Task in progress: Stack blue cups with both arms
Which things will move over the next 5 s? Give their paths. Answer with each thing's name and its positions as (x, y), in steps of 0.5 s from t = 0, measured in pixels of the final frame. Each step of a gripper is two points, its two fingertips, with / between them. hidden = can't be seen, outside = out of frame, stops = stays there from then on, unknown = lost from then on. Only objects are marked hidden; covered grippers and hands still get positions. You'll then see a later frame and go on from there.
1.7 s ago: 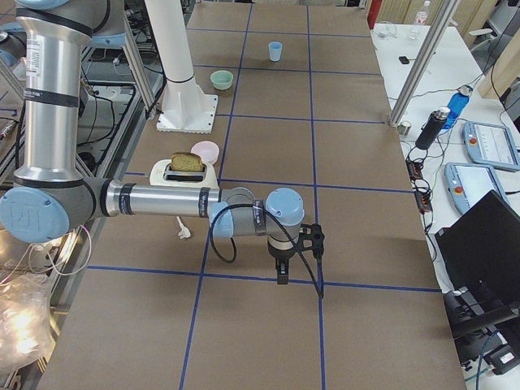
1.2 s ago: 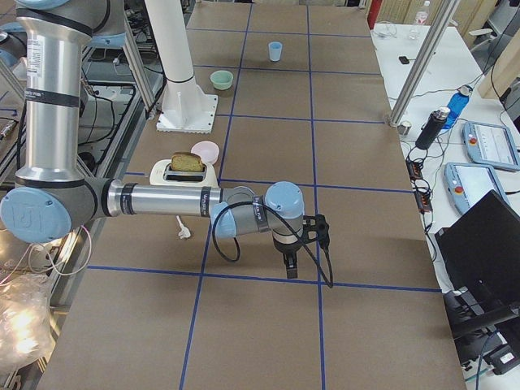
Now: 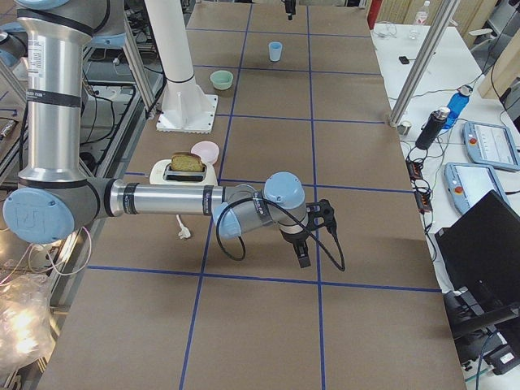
light blue cup: (275, 51) (275, 51) (275, 51) (275, 49) (275, 54) (278, 77) (281, 100) (281, 107) (280, 110) stops
robot's left gripper: (293, 13)/(289, 18) (285, 29)/(282, 36) (280, 40)/(277, 46) (277, 45)/(276, 45) (282, 43)/(282, 44) (288, 61)/(288, 61) (284, 91)/(284, 92) (283, 104)/(283, 104) (283, 104)/(283, 105) (286, 92)/(284, 100) (303, 48)/(299, 57)
robot's right gripper: (298, 234)/(305, 261) (297, 235)/(304, 262) (297, 236)/(304, 263) (297, 236)/(304, 263) (297, 235)/(304, 262) (297, 236)/(304, 262) (297, 236)/(304, 262) (297, 236)/(304, 263) (297, 236)/(304, 263) (299, 231)/(306, 258) (305, 217)/(312, 244)

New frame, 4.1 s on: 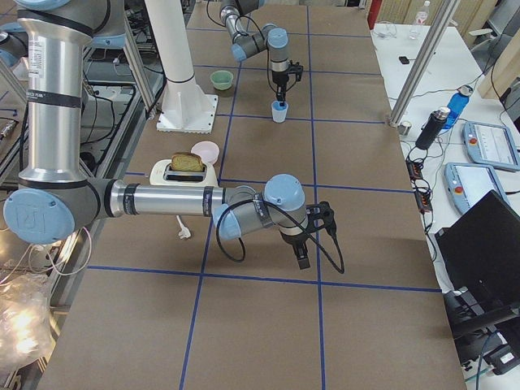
light blue cup: hidden hidden hidden (292, 216) (292, 216) (292, 216) (292, 216) (292, 214) (295, 201) (308, 155) (303, 118)
robot's left gripper: (283, 103)/(283, 105) (290, 81)/(287, 90) (308, 35)/(304, 45) outside/(305, 8) outside outside outside outside outside outside outside
robot's right gripper: (297, 235)/(304, 262) (300, 227)/(308, 254) (306, 212)/(312, 239) (304, 190)/(307, 215) (300, 190)/(303, 212) (297, 202)/(301, 223) (293, 209)/(297, 228) (293, 217)/(296, 228) (298, 212)/(298, 213) (311, 170)/(311, 171) (305, 112)/(305, 113)

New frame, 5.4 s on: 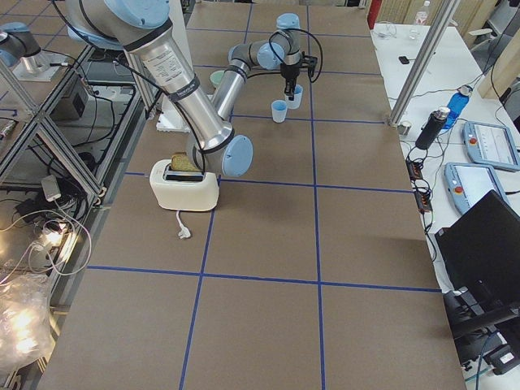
light blue cup: (293, 97) (285, 94) (283, 99) (281, 104) stops
robot's right gripper: (292, 100)/(292, 101) (281, 97)/(281, 98) (279, 100)/(279, 100) (277, 103)/(277, 104) (284, 93)/(281, 103) (299, 105)/(296, 119) (319, 147)/(324, 164) (316, 219)/(321, 243) (289, 257)/(288, 286) (285, 261)/(283, 291) (286, 261)/(283, 290)

